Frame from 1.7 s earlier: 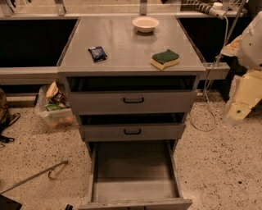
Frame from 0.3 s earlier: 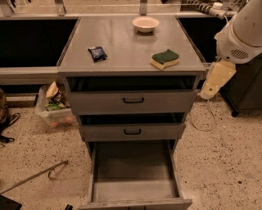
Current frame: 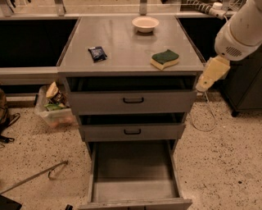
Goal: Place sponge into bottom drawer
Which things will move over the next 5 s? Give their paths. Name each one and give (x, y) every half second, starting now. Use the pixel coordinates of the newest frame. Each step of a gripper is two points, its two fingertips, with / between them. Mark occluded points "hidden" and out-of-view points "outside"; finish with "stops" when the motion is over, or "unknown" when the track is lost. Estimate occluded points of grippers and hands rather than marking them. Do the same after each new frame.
robot gripper with yellow fingers: (199, 89)/(208, 80) (196, 86)/(209, 77) (192, 86)/(207, 76) (177, 81)/(192, 70) (168, 76)/(183, 66) (162, 73)/(178, 62) (159, 72)/(175, 61) (155, 71)/(170, 60) (148, 70)/(164, 57) (146, 66)/(163, 55) (145, 65)/(162, 53)

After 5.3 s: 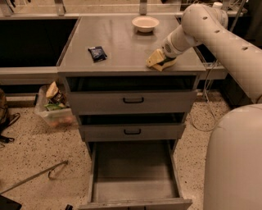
green and yellow sponge: (163, 60) (164, 61) (165, 62) (172, 71) (178, 80) (176, 84) (175, 100) (175, 115) (174, 116) (161, 129) (148, 143)
robot gripper with yellow fingers: (148, 65)/(162, 54) (149, 65)/(162, 54) (150, 65)/(163, 55) (158, 74)/(171, 63) (162, 83)/(175, 71) (160, 85)/(173, 74) (160, 100)/(173, 89) (160, 117)/(172, 104) (159, 117)/(172, 104) (148, 131)/(160, 117) (136, 145)/(149, 131)

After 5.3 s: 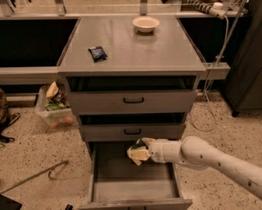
green and yellow sponge: (140, 151) (136, 158) (132, 164) (122, 179) (119, 183) (119, 183) (117, 174) (122, 166) (127, 158) (133, 161) (134, 166)
robot gripper with yellow fingers: (129, 154)/(141, 140) (125, 160)/(137, 147) (121, 167)/(133, 153) (112, 181)/(126, 168) (110, 184)/(124, 174) (110, 183)/(124, 173) (108, 174)/(122, 165) (113, 166)/(128, 158) (118, 157)/(133, 151) (124, 159)/(140, 154) (125, 164)/(140, 159)

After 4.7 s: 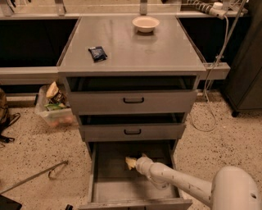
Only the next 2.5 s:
green and yellow sponge: (136, 162) (133, 168) (131, 174) (129, 178) stops
robot gripper with yellow fingers: (126, 160)/(142, 155) (124, 166)/(139, 161) (122, 172)/(136, 167) (121, 177)/(134, 171) (121, 177)/(134, 171) (116, 179)/(138, 170)

